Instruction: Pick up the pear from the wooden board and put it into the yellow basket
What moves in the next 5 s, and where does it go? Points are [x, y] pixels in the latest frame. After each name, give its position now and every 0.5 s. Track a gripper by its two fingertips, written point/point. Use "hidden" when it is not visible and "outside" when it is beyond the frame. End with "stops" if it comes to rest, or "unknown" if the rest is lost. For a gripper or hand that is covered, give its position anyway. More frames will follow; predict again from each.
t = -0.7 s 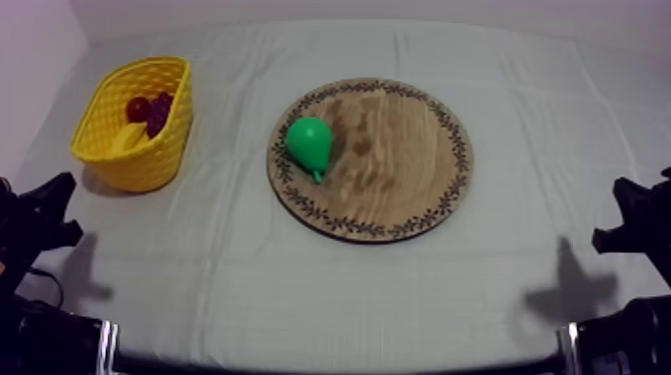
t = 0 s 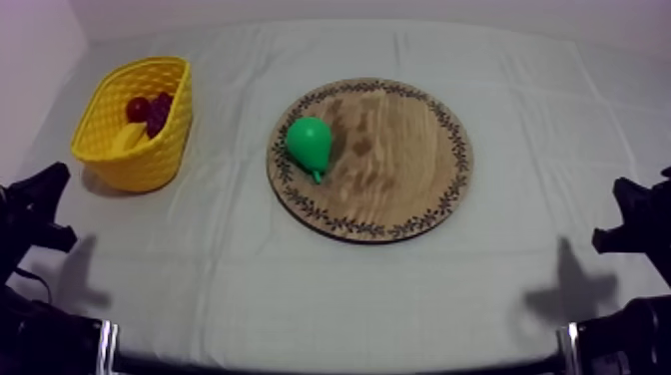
robot's left gripper: [71, 174]/[71, 174] [51, 142]/[51, 142] [90, 84]/[90, 84] [164, 16]/[164, 16] [250, 3]/[250, 3] [288, 60]/[288, 60] [279, 68]/[299, 69] [258, 86]/[303, 90] [256, 112]/[309, 117] [269, 126]/[319, 130] [276, 141]/[325, 145]

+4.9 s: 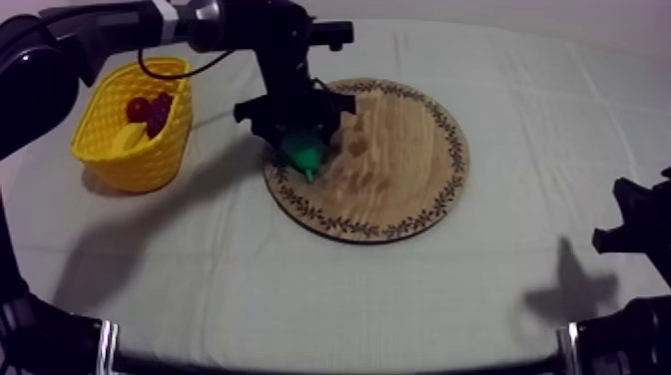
green toy pear: [303, 146] [284, 124] [264, 103] [169, 59] [128, 57] [115, 82] [128, 119] stops
robot's left gripper: [275, 139]/[324, 144] [281, 137]/[323, 141] [246, 100]/[289, 102] [139, 49]/[180, 47] [117, 65]/[153, 63] [105, 82]/[141, 79] [87, 73]/[135, 66] [83, 48]/[91, 46] [52, 57]/[52, 57] [42, 139]/[42, 139] [58, 177]/[58, 177]

